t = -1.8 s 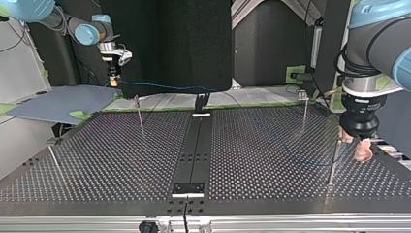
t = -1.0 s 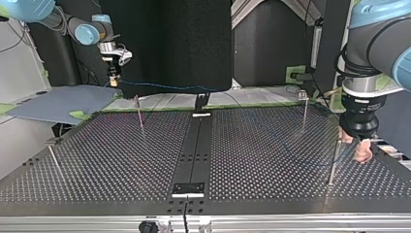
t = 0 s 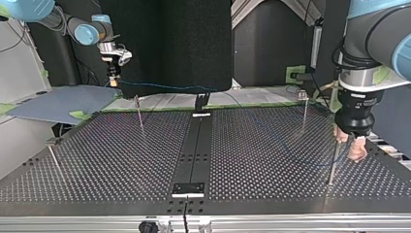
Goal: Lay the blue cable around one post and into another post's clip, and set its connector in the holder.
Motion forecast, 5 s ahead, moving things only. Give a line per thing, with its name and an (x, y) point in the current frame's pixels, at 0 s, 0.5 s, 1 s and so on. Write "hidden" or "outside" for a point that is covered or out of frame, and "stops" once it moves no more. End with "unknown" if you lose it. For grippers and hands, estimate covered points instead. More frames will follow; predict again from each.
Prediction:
robot's left gripper: (350, 138) (311, 125) (283, 110) (265, 91) (252, 81) (224, 89) (191, 89) (167, 79) (153, 57) (151, 46) (158, 64)

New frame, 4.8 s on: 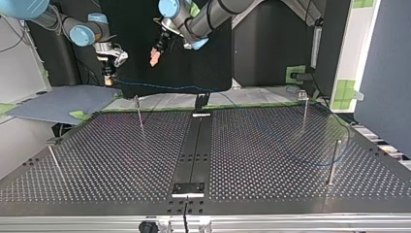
blue cable with connector: (249, 120) (249, 120) (248, 120) (248, 120) (247, 120) (247, 119) (246, 119) (245, 119) (242, 119) (239, 118) (238, 118)
robot's left gripper: (155, 55) (159, 75) (156, 73) (158, 81) (159, 78) (161, 86) (169, 93) (168, 92) (162, 92) (163, 92) (158, 88)
robot's right gripper: (110, 80) (110, 81) (109, 82) (109, 82) (107, 84) (107, 83) (106, 81) (104, 81) (99, 83) (92, 83) (90, 83)

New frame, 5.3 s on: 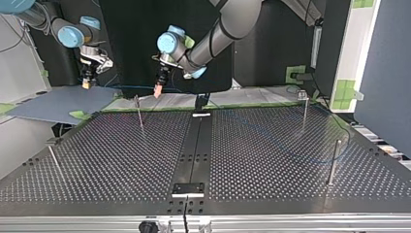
blue cable with connector: (237, 118) (236, 119) (236, 120) (236, 120) (236, 122) (235, 125) (235, 127) (236, 124) (236, 121) stops
robot's left gripper: (158, 90) (163, 95) (162, 97) (165, 96) (162, 97) (163, 101) (168, 109) (169, 105) (162, 100) (161, 89) (155, 87)
robot's right gripper: (89, 84) (88, 85) (87, 89) (89, 89) (89, 91) (88, 92) (86, 95) (87, 96) stops

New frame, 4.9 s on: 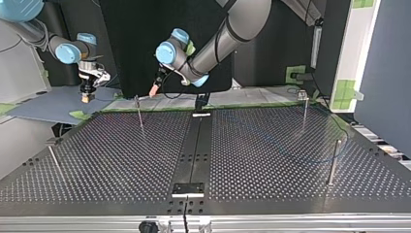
robot's left gripper: (156, 87) (154, 87) (154, 87) (154, 87) (156, 90) (161, 90) (176, 92) (203, 105) (233, 105) (236, 95) (252, 85)
robot's right gripper: (88, 98) (89, 97) (89, 97) (89, 97) (86, 97) (80, 100) (79, 102) (82, 103) (84, 103) stops

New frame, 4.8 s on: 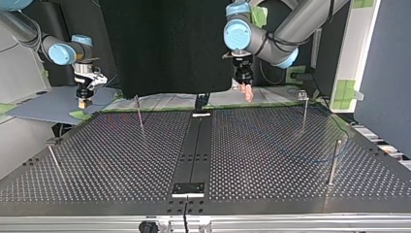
robot's left gripper: (246, 89) (265, 79) (285, 90) (304, 103) (330, 112) (338, 120) (355, 130) (377, 143) (369, 166) (368, 165) (365, 163)

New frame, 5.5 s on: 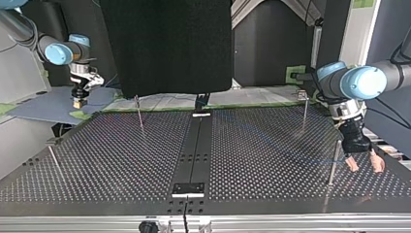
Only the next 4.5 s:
blue cable with connector: (234, 120) (232, 122) (229, 123) (221, 124) stops
robot's right gripper: (81, 103) (75, 99) (67, 109) (44, 129) (48, 121) (59, 125) (57, 132) (54, 133) (50, 134) (54, 135)

